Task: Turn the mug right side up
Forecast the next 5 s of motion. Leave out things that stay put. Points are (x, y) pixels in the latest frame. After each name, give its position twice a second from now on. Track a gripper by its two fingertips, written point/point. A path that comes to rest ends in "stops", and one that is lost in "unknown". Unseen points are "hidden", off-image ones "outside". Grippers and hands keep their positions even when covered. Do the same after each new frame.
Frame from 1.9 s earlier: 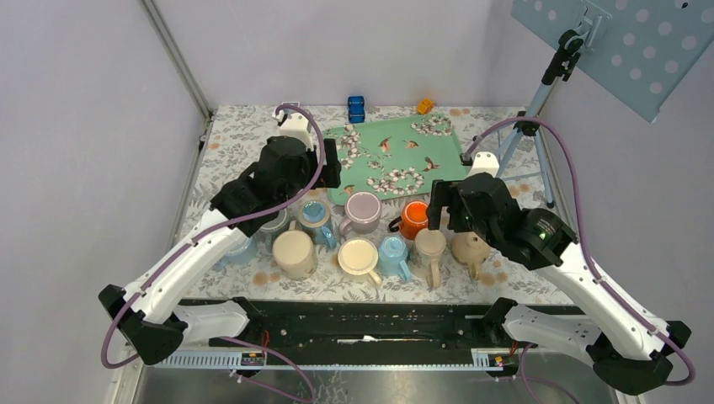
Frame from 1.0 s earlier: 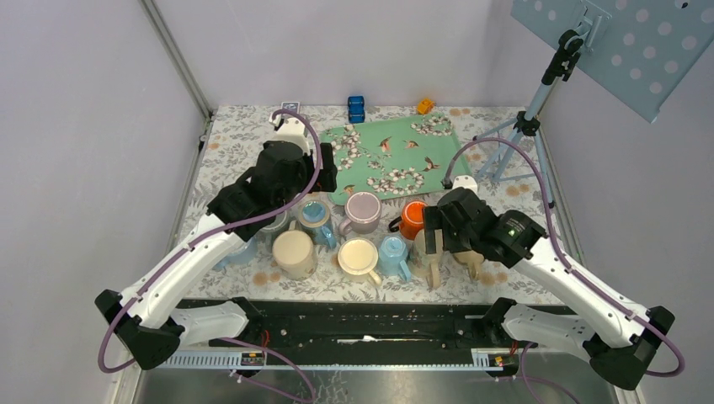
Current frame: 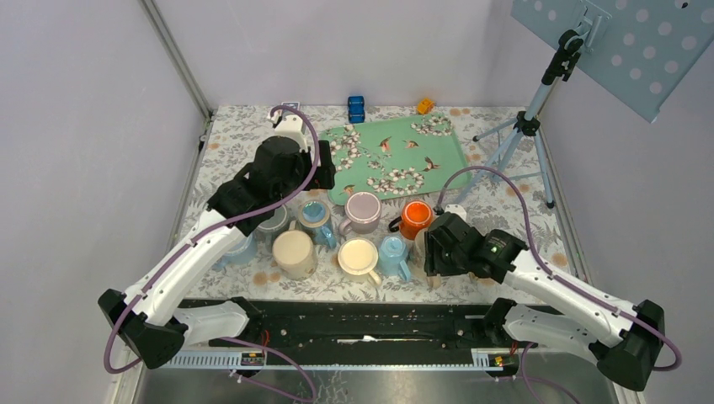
tall cream mug: (430, 252) (429, 249) (428, 247) (431, 246) (432, 244) (431, 245) (429, 240) (427, 228) (415, 213) (388, 191) (375, 178)
robot's left gripper: (298, 166)/(333, 167) (299, 167)/(334, 167) (300, 171)/(335, 171) (303, 176)/(336, 175) (316, 190)/(347, 186) (331, 194)/(358, 191) (344, 200)/(368, 200) (361, 209)/(383, 217) (360, 215)/(381, 221) (362, 209)/(380, 220) (362, 196)/(384, 207)
robot's right gripper: (425, 268)/(442, 267) (426, 266)/(437, 266) (427, 263)/(437, 263) (429, 258)/(436, 258) (431, 250)/(438, 250) (433, 246)/(440, 246) (432, 238)/(439, 239) (431, 229)/(438, 230) (422, 214)/(429, 215) (392, 188)/(399, 190) (371, 176)/(377, 179)

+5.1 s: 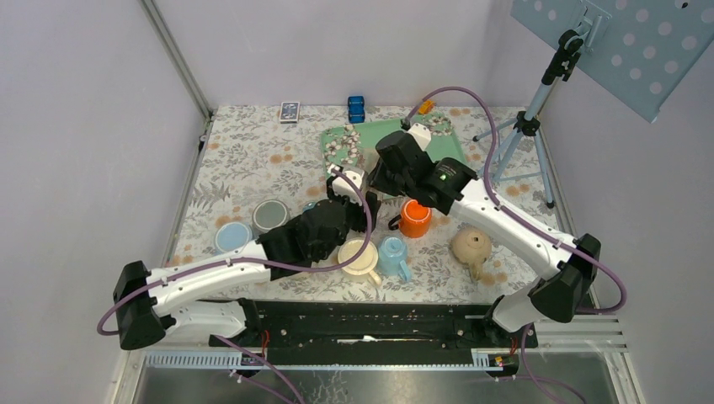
tall cream mug: (374, 176) (370, 172) (366, 167) (364, 172) (351, 187) (359, 164) (358, 154) (356, 145) (351, 141) (346, 137) (343, 134)
robot's left gripper: (358, 192)/(380, 201) (356, 191)/(376, 198) (365, 189)/(371, 190) (367, 176)/(372, 177) (349, 168)/(353, 166) (349, 143)/(350, 138) (346, 133)/(345, 129) (351, 118)/(350, 115) (342, 112)/(341, 109) (339, 109)/(338, 106) (335, 109)/(333, 104)
robot's right gripper: (370, 177)/(376, 179) (367, 173)/(373, 176) (361, 169)/(368, 172) (360, 156)/(368, 160) (360, 140)/(381, 149) (366, 143)/(395, 150) (370, 155)/(399, 160) (373, 158)/(402, 163) (373, 160)/(402, 166) stops

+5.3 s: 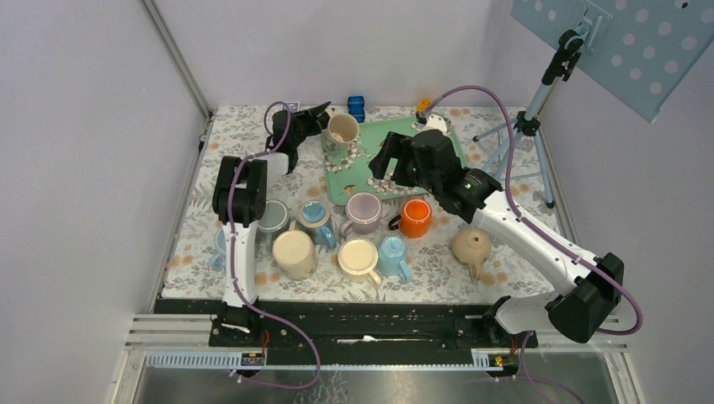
robot's left gripper: (331, 108)/(328, 103) (328, 110)/(325, 103) (329, 120)/(322, 106) (324, 124)/(312, 100) (308, 114)/(302, 86) (295, 117)/(302, 89) (317, 138)/(338, 119) (316, 154)/(343, 145) (326, 158)/(353, 154) (331, 159)/(358, 157) (333, 160)/(359, 157)
robot's right gripper: (371, 164)/(400, 169) (371, 164)/(400, 169) (371, 164)/(400, 169) (371, 166)/(400, 171) (371, 167)/(402, 172) (380, 186)/(411, 188) (390, 231)/(421, 229) (422, 246)/(456, 251) (443, 241)/(476, 252) (452, 246)/(484, 260) (446, 247)/(476, 262)

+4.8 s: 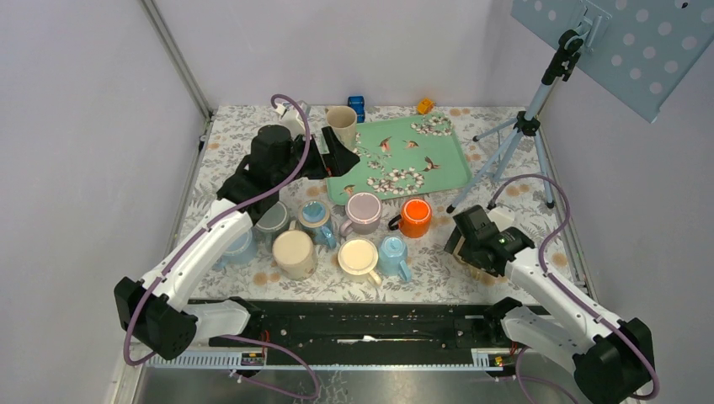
round tan mug: (471, 249) (471, 249) (471, 249) (471, 249) (469, 244) (466, 231) (452, 205) (422, 164) (378, 130) (358, 121) (351, 121)
robot's left gripper: (332, 160)/(359, 157) (333, 161)/(360, 158) (325, 162)/(351, 155) (326, 165)/(352, 158) (329, 166)/(354, 158) (336, 175)/(356, 164) (347, 176)/(363, 162) (358, 176)/(365, 161) (358, 170)/(358, 157) (358, 163)/(356, 152) (358, 158)/(355, 151)
robot's right gripper: (454, 248)/(484, 264) (438, 245)/(468, 257) (448, 249)/(469, 261) (456, 256)/(468, 263) (459, 258)/(465, 261) (458, 251)/(464, 254) (453, 223)/(459, 226) (415, 181)/(420, 185) (371, 144)/(375, 148) (353, 143)/(355, 147) (347, 141)/(349, 145)

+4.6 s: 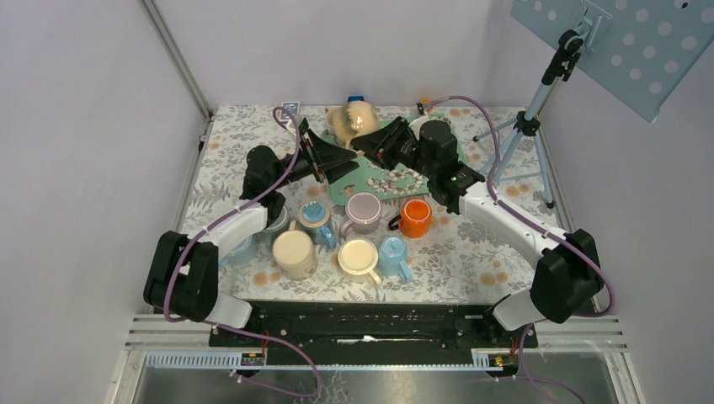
round tan mug: (355, 121) (350, 121) (347, 122) (347, 121) (354, 121) (360, 121) (365, 121) (370, 121) (373, 127) (376, 133) (379, 140)
robot's left gripper: (358, 162)/(356, 152) (357, 157)/(355, 150) (357, 156)/(355, 150) (356, 154)/(355, 151) (361, 159)/(362, 156) (364, 163)/(366, 161) (364, 161)/(367, 160) (372, 154)/(376, 153) (388, 147)/(393, 147) (385, 146)/(389, 146) (384, 140)/(388, 141)
robot's right gripper: (352, 140)/(354, 145) (347, 141)/(349, 146) (345, 142)/(347, 146) (344, 143)/(346, 147) (349, 146)/(353, 152) (353, 149)/(362, 158) (365, 154)/(381, 163) (401, 158)/(427, 166) (424, 166)/(453, 172) (426, 172)/(456, 178) (422, 179)/(451, 184)

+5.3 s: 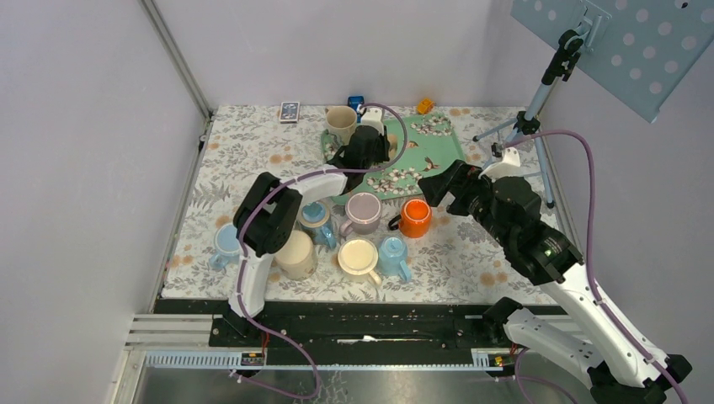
robot's left gripper: (383, 143)/(387, 143) (379, 149)/(384, 149) (381, 158)/(387, 159) (377, 160)/(387, 160) (378, 151)/(389, 150) (376, 145)/(387, 143) (365, 143)/(375, 141) (360, 150)/(366, 149) (358, 146)/(368, 144) (360, 141)/(372, 140) (367, 143)/(374, 143)

